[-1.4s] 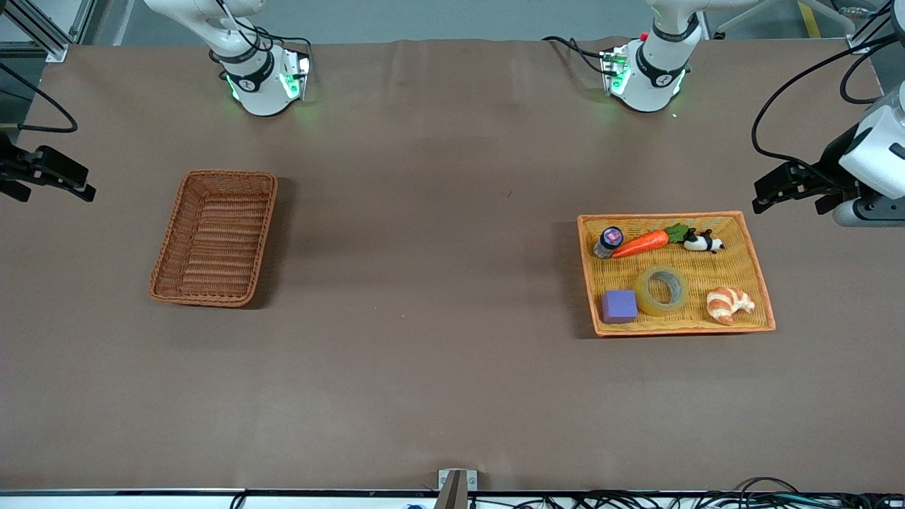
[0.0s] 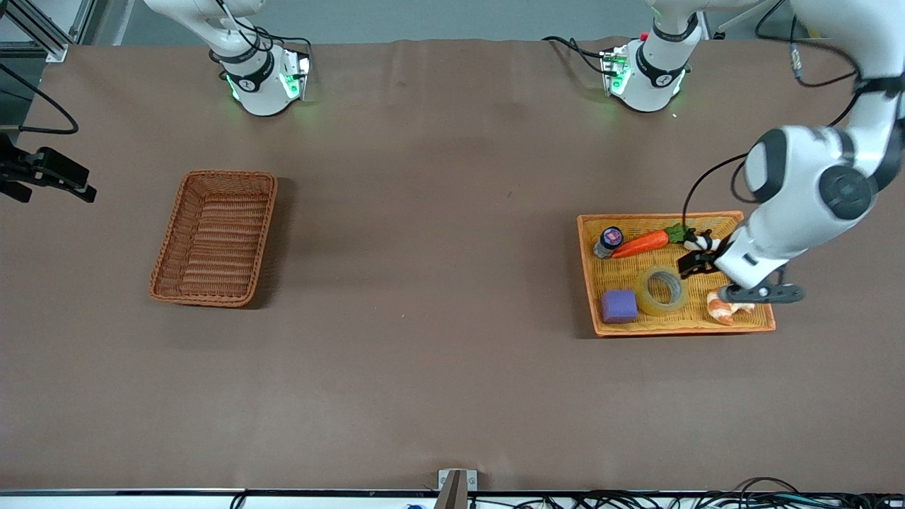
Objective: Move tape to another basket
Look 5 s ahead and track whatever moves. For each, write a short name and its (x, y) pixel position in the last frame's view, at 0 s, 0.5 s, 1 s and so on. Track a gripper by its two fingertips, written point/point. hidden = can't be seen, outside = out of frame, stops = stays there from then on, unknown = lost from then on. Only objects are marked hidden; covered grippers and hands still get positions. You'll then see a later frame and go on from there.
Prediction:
yellowish tape roll: (660, 290) (661, 289) (662, 288) (653, 281) (609, 257) (509, 255) (409, 252) stops
robot's left gripper: (685, 275)/(729, 275) (660, 286)/(697, 285) (671, 286)/(689, 285) (692, 277)/(700, 276) (636, 257)/(646, 258) (510, 238)/(520, 238) (419, 246)/(427, 247) (408, 247)/(428, 249) (441, 261)/(484, 258) (565, 276)/(616, 272) (647, 263)/(704, 264)
robot's right gripper: (31, 197)/(91, 197) (32, 197)/(92, 197) (32, 197)/(93, 197) (33, 198)/(93, 197) (33, 198)/(93, 197) (33, 198)/(93, 197) (33, 198)/(93, 197) (36, 200)/(96, 199) (111, 225)/(167, 218) (284, 261)/(330, 257) (361, 259)/(400, 254)

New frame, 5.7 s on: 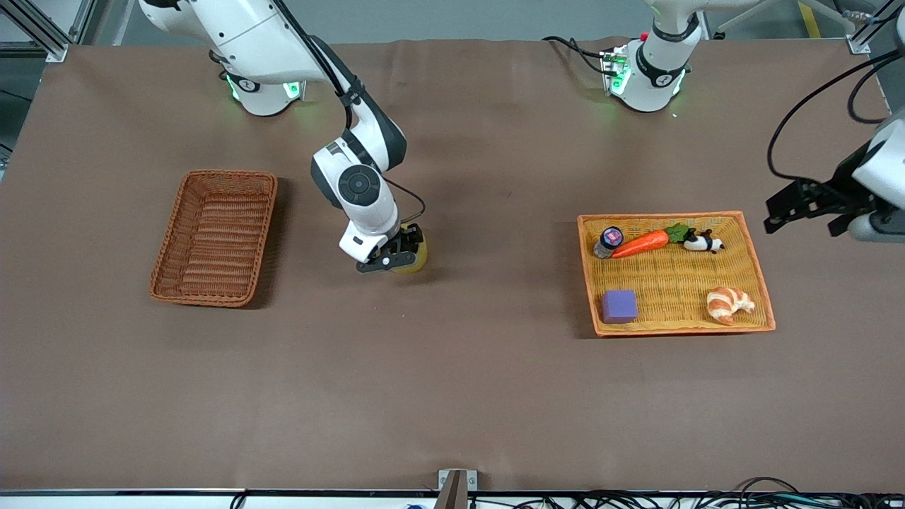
yellowish tape roll: (404, 249) (404, 249) (400, 249) (329, 252) (220, 247) (204, 236) (211, 238) (219, 240) stops
robot's left gripper: (769, 229)/(828, 231) (781, 207)/(842, 209) stops
robot's right gripper: (375, 253)/(411, 246) (378, 254)/(407, 249) (383, 252)/(391, 251) (318, 256)/(327, 256) (188, 252)/(198, 250) (177, 244)/(185, 242) (191, 244)/(199, 242) (171, 258)/(199, 251) (77, 264)/(127, 260) (33, 223)/(89, 226) (8, 181)/(68, 188)

